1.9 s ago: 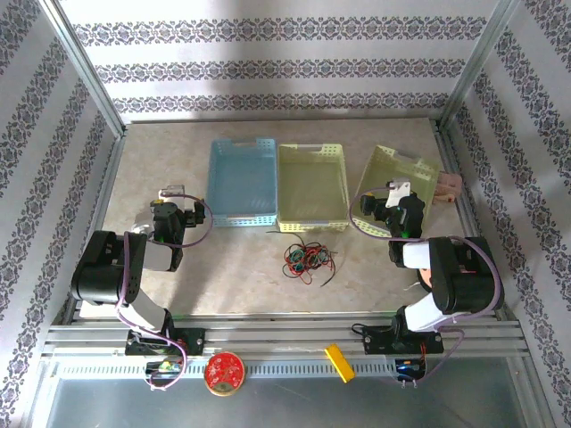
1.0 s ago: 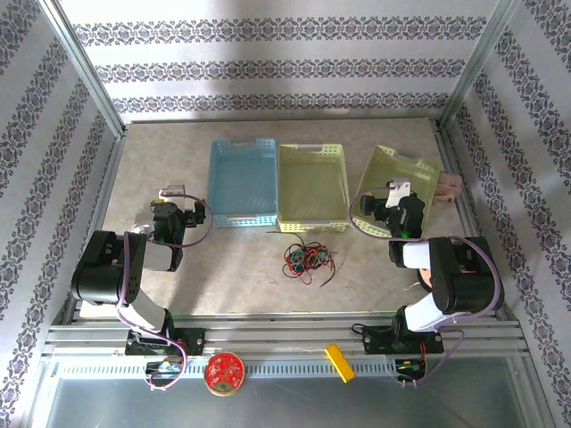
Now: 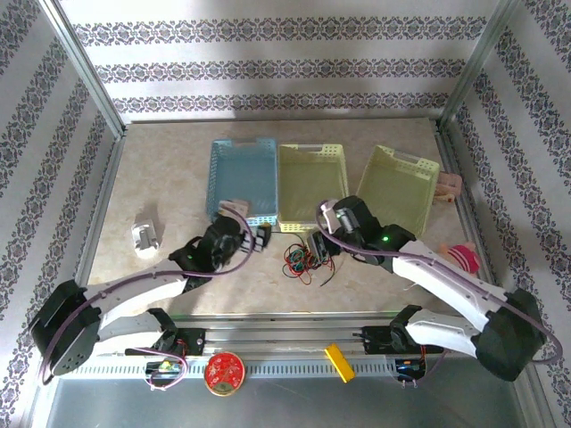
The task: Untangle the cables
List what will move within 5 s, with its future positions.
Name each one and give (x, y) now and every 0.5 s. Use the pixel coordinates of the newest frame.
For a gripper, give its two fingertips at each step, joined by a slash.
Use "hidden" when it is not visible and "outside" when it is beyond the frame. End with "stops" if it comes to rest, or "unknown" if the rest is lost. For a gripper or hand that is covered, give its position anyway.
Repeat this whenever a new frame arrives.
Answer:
red cable: (312, 261) (312, 261) (315, 255) (327, 234) (352, 178) (403, 173) (404, 209) stops
robot's left gripper: (234, 215)/(265, 224) (276, 246)/(300, 262) (285, 251)/(302, 263) (288, 251)/(307, 264) (294, 253)/(298, 255) (298, 256)/(299, 257) (295, 255)/(296, 255) (296, 252)/(300, 255) (294, 252)/(299, 255) stops
robot's right gripper: (311, 240)/(326, 233) (315, 260)/(320, 258) (323, 248)/(323, 248) (337, 218)/(337, 218) (361, 183)/(361, 183) (428, 156)/(428, 156) (391, 184)/(409, 197) (319, 235)/(335, 235) (310, 253)/(321, 250) stops

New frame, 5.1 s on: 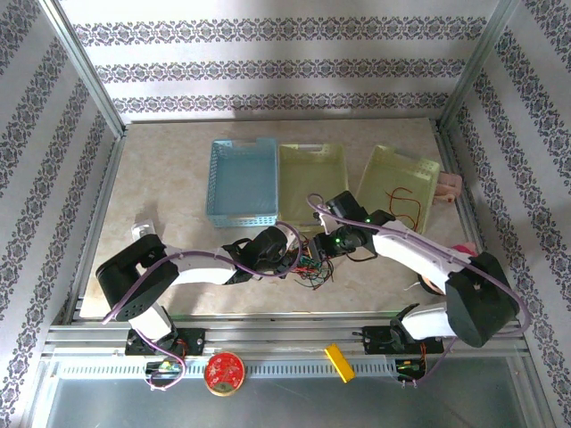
red cable: (310, 251) (310, 251) (310, 251) (310, 251) (310, 251) (310, 251) (310, 251) (310, 246) (312, 238) (318, 222) (340, 198)
robot's left gripper: (290, 255)/(294, 258) (290, 255)/(294, 258) (290, 256)/(294, 259) (289, 255)/(294, 258) (289, 255)/(293, 258) (289, 255)/(293, 258) (288, 254)/(294, 258) (285, 244)/(300, 255) (288, 244)/(302, 255) (291, 249)/(305, 260) (297, 258)/(297, 259)
robot's right gripper: (312, 252)/(321, 250) (325, 252)/(336, 250) (306, 253)/(316, 251) (311, 249)/(311, 249) (304, 246)/(316, 243) (303, 250)/(313, 247) (308, 253)/(308, 253) (315, 239)/(315, 239) (320, 228)/(320, 228) (333, 208)/(333, 208) (348, 193)/(348, 193)

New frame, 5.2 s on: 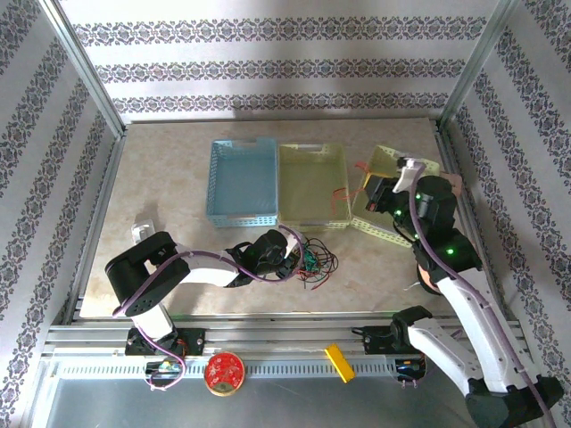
red cable: (352, 187) (401, 169) (391, 211) stops
black cable: (315, 256) (315, 256) (314, 256) (312, 254) (310, 251) (307, 245) stops
green cable: (308, 259) (308, 259) (307, 259) (306, 257) (305, 255) (302, 250) stops
robot's right gripper: (368, 176)/(368, 176) (410, 161)/(411, 162) (379, 199)/(396, 207) (309, 268)/(320, 263) (297, 278)/(307, 271) (297, 277)/(309, 269) (301, 266)/(313, 257) (305, 260)/(318, 252) (306, 262)/(319, 254) (303, 267)/(316, 259) (307, 268)/(310, 267)

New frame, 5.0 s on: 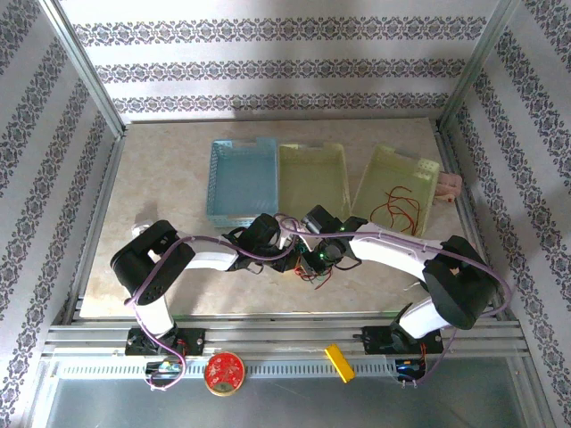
red cable: (312, 270) (312, 270) (313, 270) (314, 268) (319, 265) (319, 264) (319, 264) (324, 249) (339, 214) (364, 187) (391, 168)
black cable: (307, 243) (307, 243) (307, 243) (307, 244) (306, 247) (307, 247) (308, 246) (311, 245) (314, 245) (315, 247) (319, 248)
robot's left gripper: (297, 262)/(298, 262) (299, 262)/(299, 262) (299, 261)/(299, 261) (296, 258)/(300, 259) (282, 256)/(293, 259) (284, 245)/(295, 248) (290, 245)/(297, 247) (293, 245)/(294, 245) (288, 248)/(288, 248) stops
robot's right gripper: (307, 268)/(310, 267) (305, 262)/(309, 259) (302, 280)/(310, 274) (297, 275)/(308, 268) (300, 266)/(311, 261) (299, 262)/(307, 258) (304, 256)/(304, 256) (314, 232)/(314, 232) (350, 175)/(350, 175) (389, 140)/(389, 140) (434, 122)/(434, 122)

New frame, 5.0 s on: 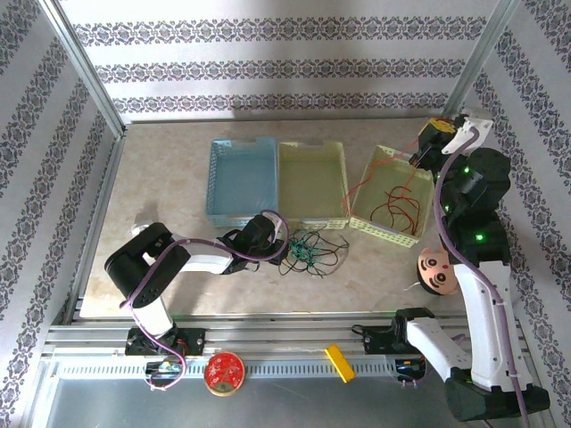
red cable: (390, 167) (405, 185) (394, 193) (386, 195) (382, 198) (379, 204) stops
black cable: (319, 248) (317, 250) (317, 250) (317, 250) (317, 250) (317, 250) (317, 250) (317, 250) (324, 237) (337, 208) (349, 174)
robot's right gripper: (431, 121)/(431, 121) (415, 147)/(415, 147) (392, 161)/(392, 161) (361, 142)/(361, 142) (398, 154)/(398, 154) (387, 189)/(393, 192) (400, 194)/(414, 203) (330, 251)/(344, 250) (340, 261)/(340, 261) (395, 200)/(395, 200) (408, 164)/(408, 164)

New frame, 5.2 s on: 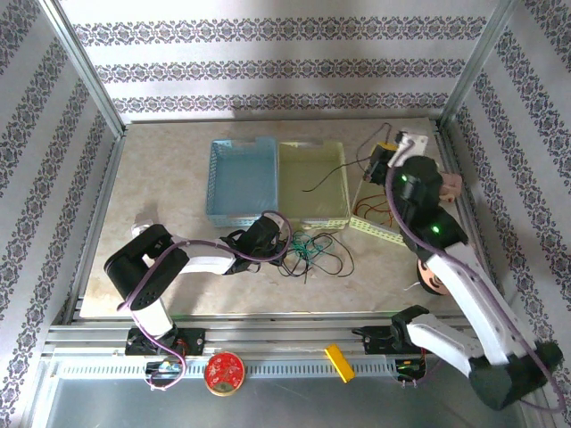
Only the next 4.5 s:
black cable: (354, 158) (327, 182) (310, 200) stops
black cable: (327, 255) (327, 255) (327, 255) (327, 255) (329, 250) (341, 218) (361, 177) (385, 126) (331, 161) (307, 183)
green cable: (307, 250) (307, 250) (307, 250) (307, 250) (307, 249) (308, 243) (309, 243) (318, 257) stops
robot's right gripper: (379, 145)/(379, 145) (323, 194)/(337, 197) (332, 223)/(348, 223) (341, 263)/(357, 262) (349, 262)/(349, 262) (371, 208)/(371, 208) (396, 154)/(396, 154) (412, 106)/(412, 106) (358, 134)/(358, 134) (330, 187)/(345, 190)

